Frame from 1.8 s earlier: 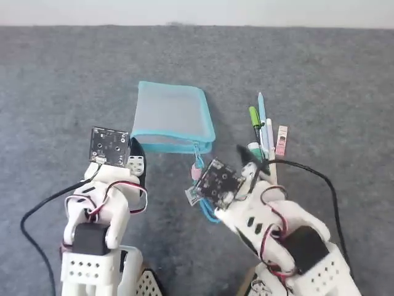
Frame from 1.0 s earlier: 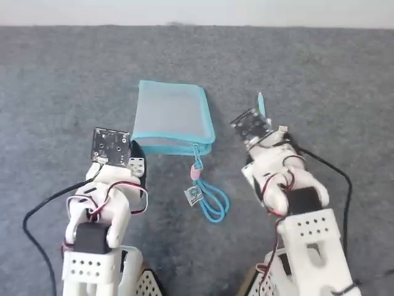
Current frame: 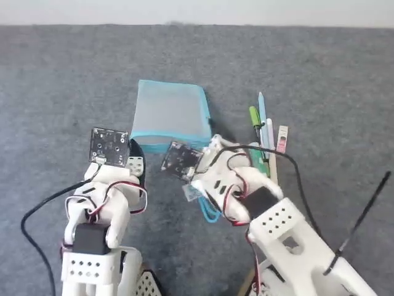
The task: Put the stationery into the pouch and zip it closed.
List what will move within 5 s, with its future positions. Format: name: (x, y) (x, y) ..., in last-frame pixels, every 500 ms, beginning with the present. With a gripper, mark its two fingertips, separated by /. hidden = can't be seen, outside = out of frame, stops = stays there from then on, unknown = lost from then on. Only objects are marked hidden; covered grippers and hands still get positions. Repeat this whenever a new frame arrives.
blue mesh zipper pouch: (172, 117) (172, 117) (175, 117) (182, 124) (188, 131) (192, 137) (183, 137) (168, 132) (160, 128) stops
left gripper: (126, 139)/(132, 139) (126, 139)/(133, 139) (127, 139)/(135, 139) (131, 141)/(141, 143) (134, 142)/(148, 147) (137, 144)/(152, 150) (136, 146)/(146, 151) (124, 139)/(131, 146) (116, 135)/(123, 142) stops
right gripper: (183, 154)/(210, 120) (182, 152)/(198, 129) (186, 153)/(195, 147) (189, 162)/(196, 154) (191, 170)/(198, 162) (194, 178)/(200, 170) (196, 184)/(200, 176) (221, 176)/(230, 168) (245, 161)/(259, 154) (258, 148)/(275, 143) (272, 135)/(291, 132)

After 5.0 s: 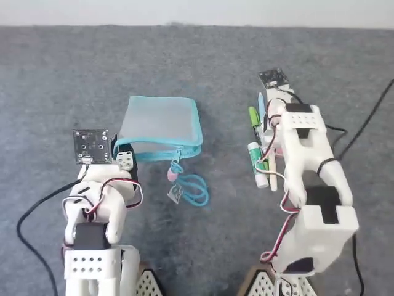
blue mesh zipper pouch: (160, 128) (160, 128) (160, 128) (162, 128) (172, 125) (181, 123) (183, 123) (182, 122) (183, 122) (177, 125) (176, 125)
pink eraser: (281, 141) (283, 142) (288, 144) hidden hidden hidden hidden hidden hidden (156, 103) (155, 102)
left gripper: (115, 135)/(122, 142) (115, 135)/(122, 142) (115, 135)/(122, 143) (118, 136)/(125, 143) (130, 136)/(137, 144) (140, 136)/(147, 144) (143, 135)/(150, 145) (144, 136)/(152, 145) (145, 137)/(153, 145) (134, 136)/(141, 145) (132, 135)/(139, 145)
right gripper: (272, 135)/(291, 132) (277, 138)/(292, 135) (283, 136)/(294, 134) (273, 123)/(283, 121) (223, 144)/(232, 139) (182, 157)/(189, 150) (174, 142)/(182, 135) (169, 132)/(179, 124) (175, 121)/(188, 112) (228, 110)/(243, 104) (269, 142)/(283, 140)

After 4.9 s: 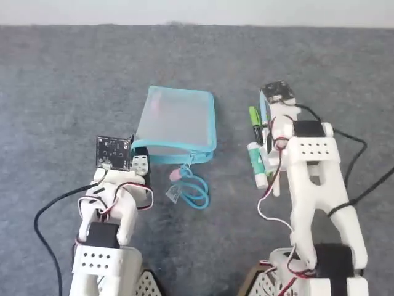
blue mesh zipper pouch: (176, 125) (176, 125) (176, 125) (176, 125) (176, 125) (168, 124) (161, 122) (154, 121) (152, 120) (156, 119) (158, 120)
pink eraser: (155, 102) (155, 102) (155, 102) (155, 102) (155, 102) (148, 101) (141, 100) (132, 100) stops
white and lavender pen: (275, 159) (275, 160) (275, 160) (262, 161) (247, 162) (221, 163) (200, 165) (194, 169) (181, 160) (172, 144) hidden
left gripper: (132, 135)/(139, 145) (132, 135)/(139, 145) (132, 135)/(139, 145) (132, 134)/(139, 144) (132, 133)/(139, 143) (124, 131)/(131, 141) (118, 130)/(126, 139) (111, 130)/(119, 138) (109, 129)/(117, 137) (114, 129)/(122, 137) (116, 129)/(124, 137)
right gripper: (268, 141)/(284, 138) (269, 148)/(282, 146) (270, 155)/(280, 153) (258, 159)/(267, 157) (243, 163)/(251, 159) (217, 165)/(223, 160) (197, 167)/(203, 161) (191, 171)/(197, 164) (179, 163)/(184, 157) (170, 146)/(175, 139) (151, 152)/(158, 143)

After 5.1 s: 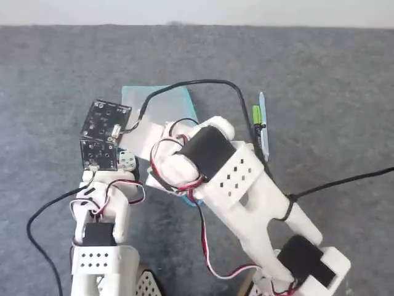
blue mesh zipper pouch: (158, 120) (158, 120) (158, 120) (158, 120) (158, 120) (158, 120) (158, 120) (158, 120) (166, 119) (169, 119) (169, 119)
white and lavender pen: hidden hidden (156, 152) (150, 130) (147, 113) (147, 113) (147, 113) (147, 113) (155, 112) stops
light blue pen: (264, 126) (264, 126) (264, 126) (264, 126) (264, 126) (264, 126) (265, 126) (263, 128) hidden (267, 165) (270, 166)
left gripper: (116, 129)/(124, 137) (117, 129)/(125, 137) (117, 129)/(125, 137) (117, 129)/(125, 137) (117, 129)/(125, 137) (117, 129)/(125, 137) (117, 129)/(125, 137) (117, 129)/(125, 137) (128, 131)/(136, 139) (132, 132)/(140, 140) (132, 132)/(140, 141)
right gripper: (147, 155)/(154, 145) (173, 156)/(182, 147) (170, 164)/(178, 155) (192, 158)/(200, 150) (242, 146)/(253, 140) (250, 137)/(263, 133) (259, 128)/(273, 125) (259, 129)/(267, 126) (275, 126)/(282, 124) (264, 148)/(273, 146) (264, 157)/(273, 155)

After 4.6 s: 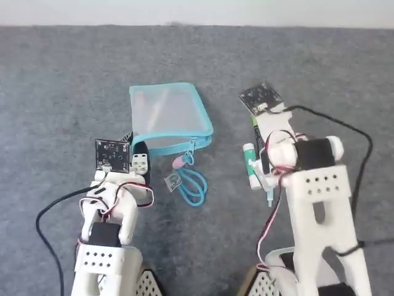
light blue pen: (267, 165) (271, 166) (274, 167) (278, 168) (246, 168) (214, 167) (199, 156) (173, 123) (164, 116) stops
right gripper: (260, 154)/(270, 151) (265, 158)/(274, 156) (269, 162)/(278, 160) (273, 166)/(281, 165) (241, 167)/(248, 164) (209, 168)/(215, 162) (192, 154)/(198, 149) (192, 122)/(203, 116) (235, 114)/(248, 109) (253, 134)/(266, 130) (252, 137)/(264, 133)

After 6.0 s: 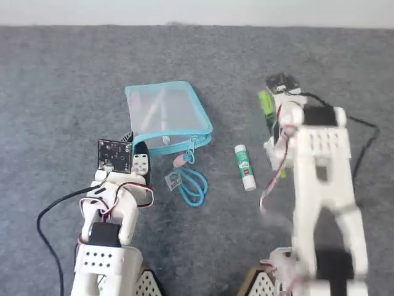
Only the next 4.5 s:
light blue pen: (164, 116) (164, 116) (164, 116) (164, 114) hidden (175, 112) stops
green and black marker: (274, 134) (218, 164) (202, 167) (187, 145) hidden (159, 109) stops
right gripper: (270, 134)/(278, 131) (217, 167)/(223, 162) (201, 171)/(207, 165) (187, 150)/(192, 143) (164, 143)/(174, 134) (204, 120)/(218, 112) (226, 140)/(241, 134) (236, 167)/(251, 161) (236, 171)/(248, 166) (236, 171)/(247, 166)

